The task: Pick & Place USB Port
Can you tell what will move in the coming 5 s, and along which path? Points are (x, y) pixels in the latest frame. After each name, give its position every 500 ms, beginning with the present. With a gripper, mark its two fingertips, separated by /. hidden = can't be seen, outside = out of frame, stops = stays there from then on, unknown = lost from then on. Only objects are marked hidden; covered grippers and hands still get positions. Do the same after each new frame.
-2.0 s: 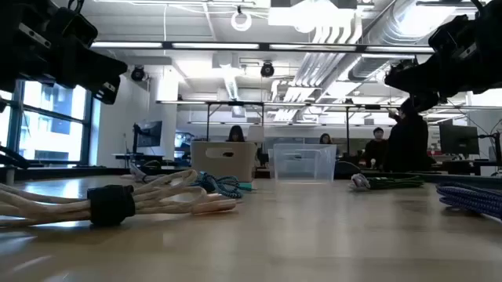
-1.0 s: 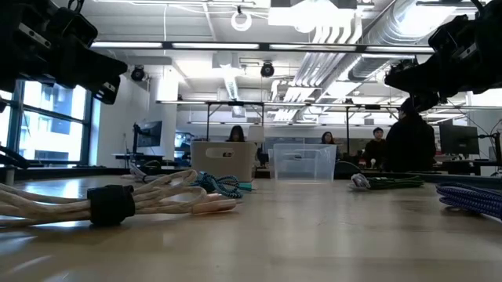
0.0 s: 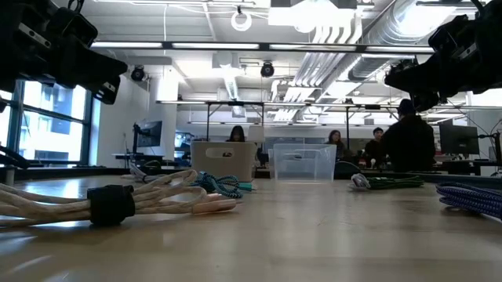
robot's right gripper: (385, 82)/(385, 82) (385, 82)/(385, 82) (385, 82)/(385, 82) (385, 82)/(385, 82) (385, 82)/(385, 82) (383, 75)/(383, 75) (389, 18)/(387, 22) outside outside outside (307, 12)/(307, 12)

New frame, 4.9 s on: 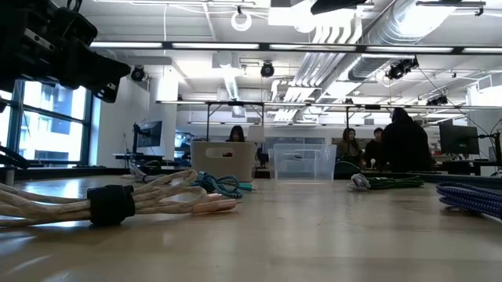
robot's left gripper: (126, 72)/(126, 72) (127, 82)/(127, 82) (124, 82)/(124, 82) (126, 83)/(123, 81) (131, 81)/(121, 78) (137, 74)/(127, 73) stops
robot's right gripper: (312, 14)/(312, 14) outside outside (362, 29)/(357, 31) (395, 77)/(386, 77) (400, 119)/(385, 116) (399, 133)/(384, 129) (409, 165)/(390, 159) (406, 170)/(387, 164) stops

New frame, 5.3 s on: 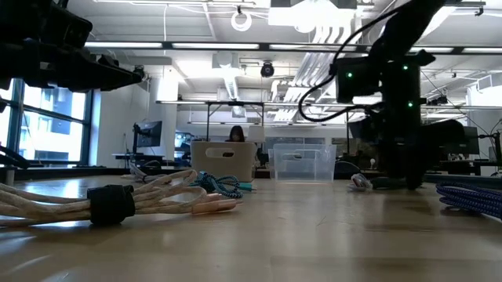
dark green bundled cable: (395, 183) (389, 182) (362, 133) (332, 81) (300, 40) (279, 13) (269, 5) (262, 9) (254, 13) (245, 19) (240, 25)
white coiled USB cable: (361, 183) (353, 182) (350, 182) stops
robot's left gripper: (138, 76)/(129, 76) (138, 76)/(128, 75) (138, 76)/(128, 74) (138, 24)/(129, 19) (142, 11)/(133, 5) outside outside outside outside outside outside
robot's right gripper: (413, 189)/(396, 182) (402, 190)/(400, 189) (388, 166)/(387, 164) (347, 95)/(346, 94) (280, 26)/(280, 25) outside outside outside outside (233, 2)/(233, 2) (233, 2)/(233, 2)

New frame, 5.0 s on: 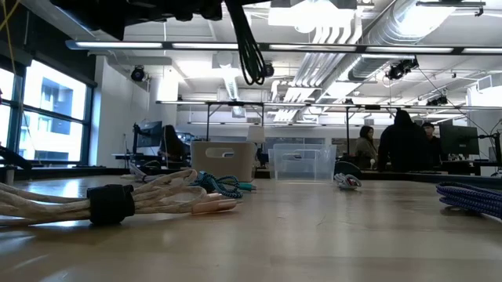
dark green bundled cable: (240, 25) (224, 44) (217, 102) (223, 123) (227, 134) (230, 140) (243, 147) (238, 153) stops
robot's left gripper: outside (231, 25)/(231, 26) (228, 84)/(227, 84) (241, 103)/(241, 104) (237, 113)/(237, 115) (237, 114)/(236, 116) (243, 99)/(243, 100) (242, 77)/(240, 78) outside outside outside
robot's right gripper: (234, 3)/(234, 3) (257, 7)/(259, 1) (266, 3)/outside (269, 9)/(272, 2) (273, 16)/(274, 10) (273, 16)/(274, 10) (274, 18)/(275, 11) (290, 27)/(292, 16) (339, 64)/(344, 64) (338, 99)/(346, 99) (339, 113)/(351, 115)

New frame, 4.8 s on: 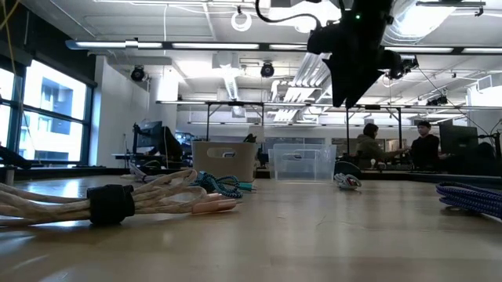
robot's left gripper: outside outside (167, 21)/(153, 19) (167, 29)/(153, 27) (167, 29)/(153, 27) (166, 30)/(152, 28) (167, 31)/(154, 30) (163, 36)/(150, 35) (163, 36)/(149, 35) (162, 37)/(148, 36) (159, 39)/(145, 38)
robot's right gripper: (340, 106)/(351, 106) (342, 149)/(357, 152) (329, 162)/(344, 167) (332, 164)/(347, 169) (293, 131)/(306, 142) (251, 20)/(259, 37) (251, 26)/(261, 39) (302, 54)/(315, 58) (334, 90)/(347, 90) (338, 137)/(351, 136) (336, 152)/(353, 151)

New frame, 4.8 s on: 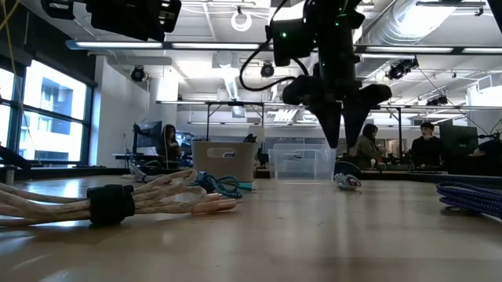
white coiled USB cable: (347, 182) (347, 182) (347, 182) (346, 182) (348, 180) (337, 127) (321, 110) (311, 147) (308, 174) stops
robot's left gripper: (162, 37)/(148, 36) (162, 48)/(149, 48) (153, 60)/(140, 60) (152, 68)/(139, 69) (152, 68)/(140, 68) (148, 86)/(136, 87) (186, 56)/(177, 57) (188, 55)/(179, 56) (191, 59)/(184, 60) (189, 61)/(182, 63) (184, 67)/(177, 68)
robot's right gripper: (339, 145)/(354, 144) (336, 152)/(354, 152) (335, 153)/(355, 152) (334, 186)/(355, 188) (353, 193)/(357, 193) (358, 140)/(361, 140) (310, 100)/(312, 100) (304, 122)/(310, 124) (290, 111)/(298, 116) (320, 40)/(312, 55) (368, 49)/(342, 57)

